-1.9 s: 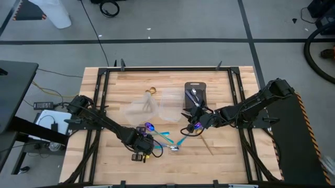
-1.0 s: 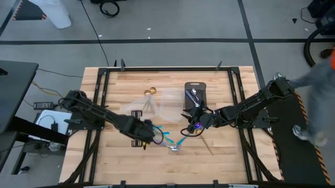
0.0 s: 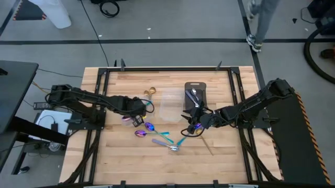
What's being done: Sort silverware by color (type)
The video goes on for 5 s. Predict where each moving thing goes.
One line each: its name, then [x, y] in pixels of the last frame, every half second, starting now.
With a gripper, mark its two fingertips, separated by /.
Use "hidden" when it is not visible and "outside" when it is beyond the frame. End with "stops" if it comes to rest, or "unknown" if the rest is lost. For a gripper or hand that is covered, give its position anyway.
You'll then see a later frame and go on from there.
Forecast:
robot's left gripper: [136, 112]/[136, 112] [133, 112]/[134, 113] [131, 111]/[132, 112] [131, 111]/[132, 111] [134, 111]/[135, 111] [133, 111]/[133, 111] [132, 112]/[133, 112] [133, 112]/[134, 113] [137, 112]/[137, 112] [133, 114]/[136, 114] [130, 107]/[133, 109]

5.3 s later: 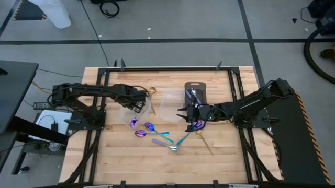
clear plastic container: [135, 111] [135, 111] [135, 110] [129, 111] [125, 111] [124, 111] [123, 111] [121, 111] stops
iridescent spoon with teal handle: [137, 111] [136, 111] [135, 110] [129, 112] [125, 111] [125, 111] [124, 112] [123, 112] stops
robot's left gripper: [127, 103]/[131, 105] [124, 104]/[127, 105] [125, 106]/[126, 106] [118, 107]/[119, 107] [114, 107]/[115, 108] [115, 110]/[120, 111] [136, 105]/[139, 108] [136, 106]/[139, 109] [136, 96]/[138, 99] [144, 115]/[145, 120] [151, 128]/[152, 133]
robot's right gripper: [177, 114]/[177, 110] [177, 116]/[177, 112] [177, 116]/[177, 112] [177, 116]/[177, 112] [177, 116]/[177, 112] [177, 116]/[177, 112] [177, 116]/[177, 112] [177, 116]/[177, 112] [177, 116]/[177, 112] [179, 117]/[180, 113] [180, 121]/[180, 116]

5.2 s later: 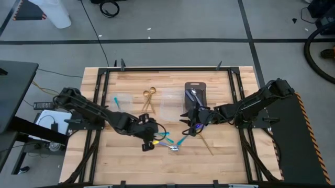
robot's left gripper: [155, 131]/[156, 136] [159, 137]/[160, 142] [162, 134]/[163, 139] [164, 135]/[165, 139] [166, 136]/[166, 140] [165, 136]/[166, 141] [165, 135]/[165, 140] [166, 130]/[166, 135] [168, 133]/[168, 137] [166, 134]/[166, 138] [163, 133]/[163, 137]

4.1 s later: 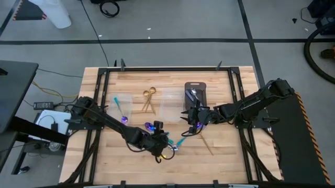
robot's left gripper: [168, 134]/[167, 138] [166, 134]/[166, 138] [161, 132]/[161, 136] [165, 133]/[165, 137] [164, 135]/[163, 139] [161, 138]/[161, 139] [161, 135]/[161, 135] [160, 134]/[160, 134] [157, 132]/[157, 133] [154, 131]/[154, 134] [155, 126]/[154, 128]

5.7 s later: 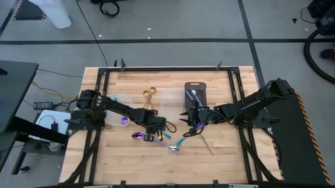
iridescent blue spoon with teal handle: [156, 130] [156, 127] [156, 125] [151, 120] [145, 114] [138, 109] [131, 108] [124, 106] [121, 107] stops
robot's left gripper: [155, 127]/[154, 130] [154, 129]/[154, 130] [154, 127]/[154, 128] [153, 123]/[153, 123] [147, 119]/[147, 119] [136, 107]/[136, 108] [127, 106]/[128, 106] [123, 107]/[123, 107] [121, 109]/[121, 109] [119, 110]/[122, 112] [122, 108]/[126, 111]

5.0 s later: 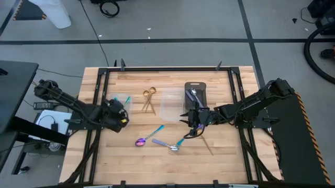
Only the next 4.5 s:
clear plastic container: [119, 110] [119, 110] [119, 110] [121, 109] [125, 109] stops
iridescent spoon with teal handle: [121, 111] [121, 111] [121, 111] [123, 111] [126, 111] stops
iridescent blue spoon with teal handle: [120, 109] [120, 110] [120, 110] [122, 110] [126, 111] stops
robot's left gripper: [122, 108]/[126, 111] [133, 113]/[136, 117] [144, 120]/[147, 124] [146, 108]/[150, 111] [147, 104]/[151, 106] [152, 102]/[156, 104] [151, 104]/[154, 106] [150, 106]/[154, 108] [151, 107]/[152, 108] [152, 108]/[152, 108]

